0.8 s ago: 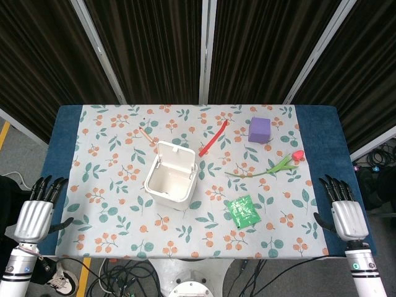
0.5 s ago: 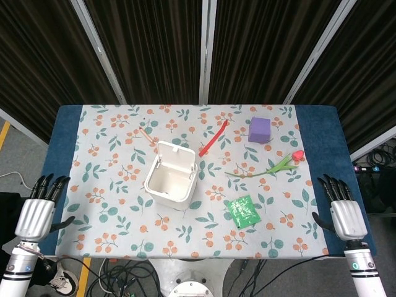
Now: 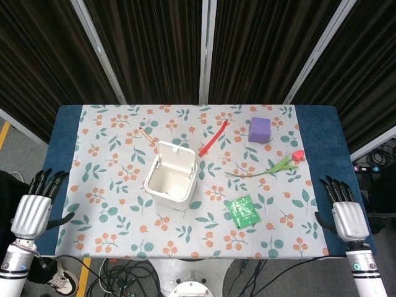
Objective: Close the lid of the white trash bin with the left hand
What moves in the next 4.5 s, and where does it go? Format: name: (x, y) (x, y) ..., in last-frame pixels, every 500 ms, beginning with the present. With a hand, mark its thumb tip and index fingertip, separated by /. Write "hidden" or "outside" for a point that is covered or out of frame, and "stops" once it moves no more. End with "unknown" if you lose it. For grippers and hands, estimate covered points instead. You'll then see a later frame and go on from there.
white trash bin lid: (176, 157) (176, 157) (176, 157) (176, 157) (176, 159) (174, 164) (172, 171) (171, 176) stops
left robot hand: (74, 213)/(69, 173) (77, 183)/(82, 154) (124, 161)/(137, 134) (143, 157)/(159, 132) (157, 157)/(174, 134) (156, 165)/(174, 143) (151, 175)/(169, 153) (151, 183)/(169, 163) (155, 187)/(173, 168) (155, 189)/(174, 170)
right robot hand: (316, 212)/(320, 179) (316, 212)/(319, 179) (314, 212)/(317, 179) (316, 212)/(319, 180) (317, 212)/(320, 180) (315, 212)/(318, 180) (313, 213)/(315, 181) stops

